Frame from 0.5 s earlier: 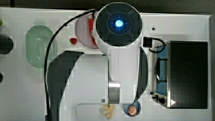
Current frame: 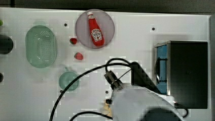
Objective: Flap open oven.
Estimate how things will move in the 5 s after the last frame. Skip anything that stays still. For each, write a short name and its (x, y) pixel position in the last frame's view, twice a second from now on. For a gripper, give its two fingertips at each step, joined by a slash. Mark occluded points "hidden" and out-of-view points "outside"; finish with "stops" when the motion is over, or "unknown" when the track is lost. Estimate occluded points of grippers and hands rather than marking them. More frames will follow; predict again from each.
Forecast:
blue oven door with black handle: (162, 70) (162, 70) (162, 70) (162, 70) (162, 70) (162, 70) (162, 70) (162, 70) (161, 70) (154, 70) (147, 69)
gripper: (128, 101)/(113, 80) (126, 88)/(120, 80) (126, 88)/(122, 82) (148, 77)/(143, 73) (164, 75)/(158, 73) (171, 76)/(165, 74) (171, 75)/(165, 74) (167, 73)/(162, 73) (163, 72)/(157, 72) (151, 69)/(145, 70) (137, 69)/(133, 70)

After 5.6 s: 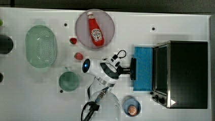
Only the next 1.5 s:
gripper: (132, 72)/(128, 73) (131, 72)/(127, 72) (127, 64)/(123, 60) (127, 68)/(123, 62)

